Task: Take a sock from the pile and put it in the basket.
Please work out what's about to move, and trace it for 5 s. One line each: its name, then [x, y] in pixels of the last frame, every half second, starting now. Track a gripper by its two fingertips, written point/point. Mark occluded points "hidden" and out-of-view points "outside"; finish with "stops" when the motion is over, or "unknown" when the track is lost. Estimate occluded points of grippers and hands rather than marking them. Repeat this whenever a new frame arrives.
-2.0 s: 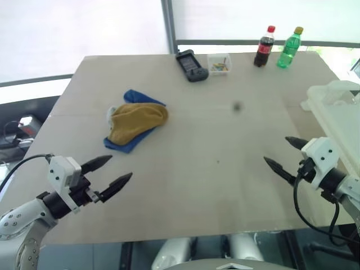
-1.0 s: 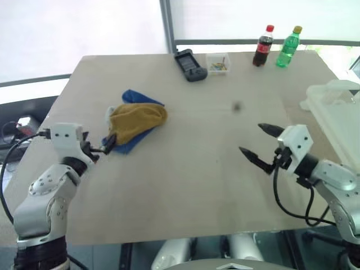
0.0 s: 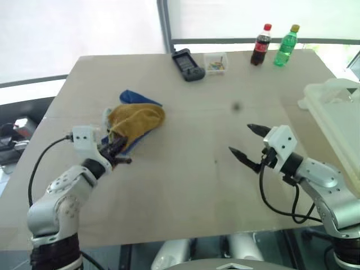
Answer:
mustard yellow sock: [134, 125] [169, 174] [208, 180] [211, 176] [209, 175] [209, 174] [209, 172] [209, 172] [213, 172] [209, 173] [209, 173]
left gripper: [124, 138]/[127, 139] [152, 177]/[154, 180] [192, 177]/[194, 180] [192, 168]/[195, 172] [176, 175]/[183, 181] [175, 176]/[184, 182] [174, 169]/[189, 179] [177, 165]/[186, 171] [192, 174]/[193, 177] [182, 177]/[183, 179] [180, 174]/[189, 178]
right gripper: [247, 125]/[228, 147] [245, 127]/[227, 149] [243, 141]/[229, 166] [229, 162]/[225, 174] [231, 162]/[228, 174] [233, 171]/[230, 182] [231, 172]/[225, 189] [229, 177]/[228, 181] stops

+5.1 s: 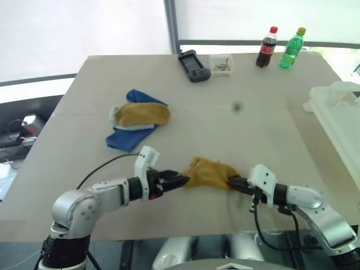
mustard yellow sock: [209, 173] [210, 175] [209, 177] [209, 177] [205, 173] [199, 167] [195, 157] [216, 168] [215, 168] [221, 168] [228, 167]
left gripper: [179, 173]/[190, 178] [179, 168]/[189, 175] [188, 172]/[189, 174] [180, 171]/[186, 181] [176, 166]/[181, 174] [173, 156]/[175, 158] [201, 140]/[202, 142] [236, 165]/[238, 169] [227, 160]/[231, 171] [193, 156]/[199, 169] [199, 163]/[203, 172]
right gripper: [229, 179]/[227, 183] [229, 181]/[227, 184] [228, 181]/[227, 185] [228, 180]/[226, 184] [224, 178]/[223, 182] [219, 175]/[217, 179] [197, 167]/[193, 177] [241, 163]/[236, 183] [241, 151]/[238, 172] [242, 161]/[236, 178] [250, 166]/[244, 183]

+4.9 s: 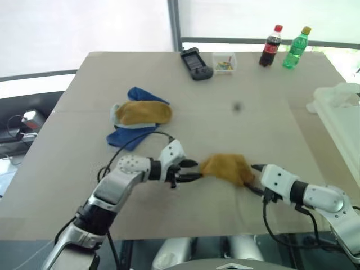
mustard yellow sock: [228, 168] [222, 166] [209, 165] [213, 166] [200, 171] stops
mustard yellow sock: [138, 115] [138, 115] [138, 115] [138, 115] [138, 115] [138, 115] [138, 115] [138, 115] [138, 115] [136, 115] [131, 116]
left gripper: [199, 164]/[203, 175] [194, 164]/[196, 167] [181, 165]/[182, 168] [182, 161]/[183, 164] [163, 166]/[165, 175] [189, 169]/[192, 178] [201, 167]/[204, 176] [161, 135]/[176, 147] [118, 117]/[138, 119] [111, 115]/[128, 112] [112, 114]/[118, 114]
right gripper: [250, 166]/[244, 183] [244, 164]/[238, 181] [228, 158]/[224, 176] [241, 171]/[237, 191] [219, 146]/[214, 163] [218, 152]/[216, 171] [224, 156]/[220, 175] [215, 127]/[204, 149] [198, 119]/[188, 146] [199, 120]/[188, 148] [202, 120]/[191, 148]

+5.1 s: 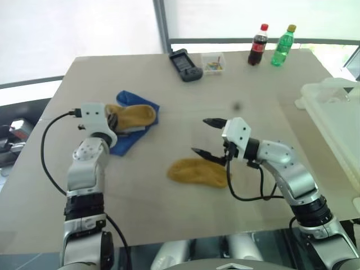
mustard yellow sock: [200, 171] [200, 171] [200, 171] [200, 171] [201, 174] [211, 176] [211, 176] [213, 177] [216, 177] stops
mustard yellow sock: [129, 116] [143, 138] [152, 158] [148, 163] [145, 170] [152, 178] [152, 178] [156, 180] [160, 182] [163, 181] [165, 171]
light grey sock: [124, 123] [131, 129] [134, 143] [135, 148] [136, 148] [134, 152] stops
left gripper: [112, 114]/[115, 115] [127, 133]/[131, 135] [134, 151]/[139, 153] [132, 160]/[138, 161] [121, 172]/[141, 172] [128, 176]/[144, 179] [131, 175]/[136, 177] [130, 169]/[138, 171] [132, 165]/[142, 166] [144, 168]/[152, 169] [151, 158]/[156, 159]
right gripper: [202, 120]/[191, 148] [201, 121]/[190, 149] [201, 123]/[191, 151] [201, 125]/[190, 153] [200, 128]/[190, 155] [197, 131]/[187, 159] [198, 140]/[191, 169] [198, 136]/[190, 165] [199, 133]/[190, 161] [200, 133]/[191, 161] [202, 128]/[192, 155]

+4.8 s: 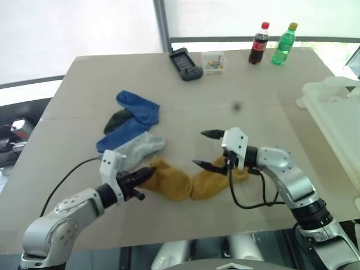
mustard yellow sock: [218, 178] [218, 178] [218, 178] [218, 178] [218, 178] [216, 181] [215, 192] [219, 196] stops
mustard yellow sock: [166, 181] [164, 156] [160, 132] [182, 142] [205, 151] [209, 154] [213, 155] [226, 159] [227, 159] [229, 161] [233, 160]
left gripper: [150, 168]/[156, 168] [153, 143]/[157, 144] [150, 118]/[152, 121] [186, 127]/[188, 130] [222, 137]/[225, 139] [224, 135]/[228, 138] [204, 135]/[215, 143] [216, 141]/[227, 153] [207, 137]/[218, 148] [209, 142]/[219, 153] [211, 137]/[223, 149]
right gripper: [201, 133]/[192, 161] [203, 122]/[192, 147] [202, 112]/[190, 136] [222, 120]/[208, 143] [243, 127]/[227, 150] [240, 149]/[230, 175] [238, 156]/[228, 182] [245, 146]/[231, 171] [246, 139]/[230, 161] [238, 132]/[223, 153] [246, 139]/[232, 160]

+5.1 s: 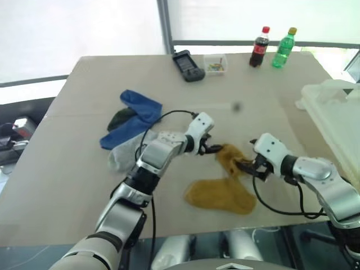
mustard yellow sock: [234, 160] [235, 160] [236, 160] [234, 159] [237, 155] [240, 154] [242, 151] [238, 145] [218, 182] [222, 186] [223, 192]
left gripper: [211, 136]/[223, 147] [210, 136]/[221, 148] [209, 136]/[220, 148] [202, 140]/[213, 152] [204, 135]/[216, 145] [213, 129]/[227, 143] [222, 133]/[228, 140] [213, 138]/[215, 141] [188, 177]/[191, 181] [193, 181]/[196, 185] [197, 187]/[206, 206]
right gripper: [249, 141]/[235, 163] [249, 141]/[236, 163] [250, 142]/[238, 164] [245, 139]/[236, 163] [241, 133]/[234, 156] [255, 143]/[238, 161] [258, 156]/[256, 161] [255, 146]/[252, 149] [239, 181]/[236, 186] [240, 185]/[237, 191] [242, 193]/[240, 198]

